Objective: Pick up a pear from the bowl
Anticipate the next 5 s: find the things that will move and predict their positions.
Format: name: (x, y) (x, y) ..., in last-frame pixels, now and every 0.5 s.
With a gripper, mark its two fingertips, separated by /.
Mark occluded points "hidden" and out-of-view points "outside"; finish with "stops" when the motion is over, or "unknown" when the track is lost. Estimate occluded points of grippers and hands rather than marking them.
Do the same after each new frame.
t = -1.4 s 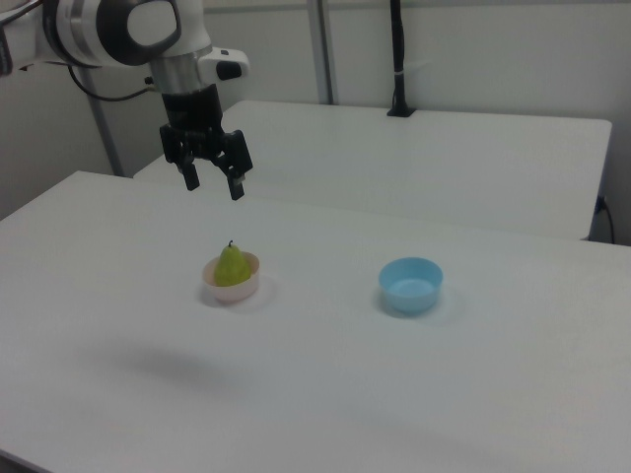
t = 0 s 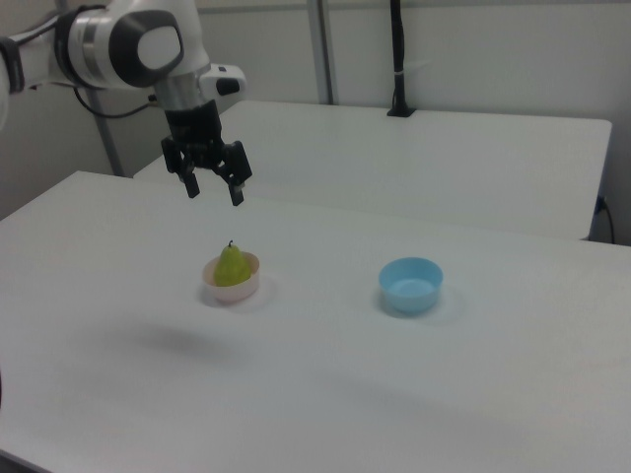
green pear: (232, 268) (232, 268) (232, 268) (232, 268) (231, 268) (231, 269) (232, 257) (233, 242) (243, 235) (289, 258) (325, 278)
gripper: (238, 203)/(198, 196) (237, 224)/(197, 219) (243, 248)/(205, 244) (244, 263)/(205, 259) (247, 269)/(212, 266) (248, 275)/(216, 273) (244, 277)/(217, 275) (241, 259)/(213, 257) (257, 239)/(228, 236) (311, 258)/(281, 254) (344, 293)/(314, 288)

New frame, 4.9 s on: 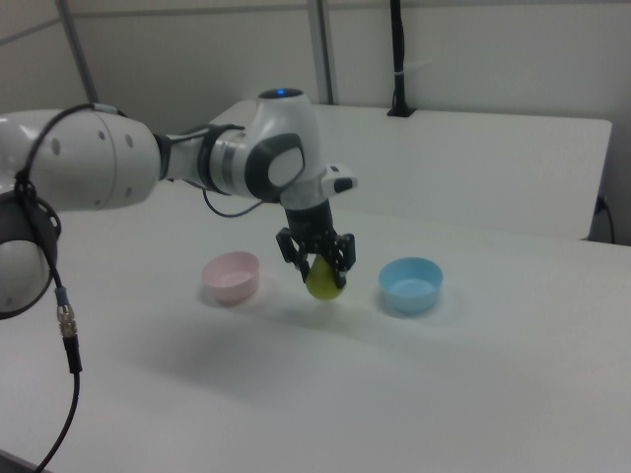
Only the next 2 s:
green pear: (324, 276) (327, 285) (329, 294) (331, 302) (331, 303)
gripper: (341, 286)/(310, 282) (345, 307)/(315, 302) (351, 293)/(309, 288) (313, 247)/(271, 243) (262, 206)/(222, 204)

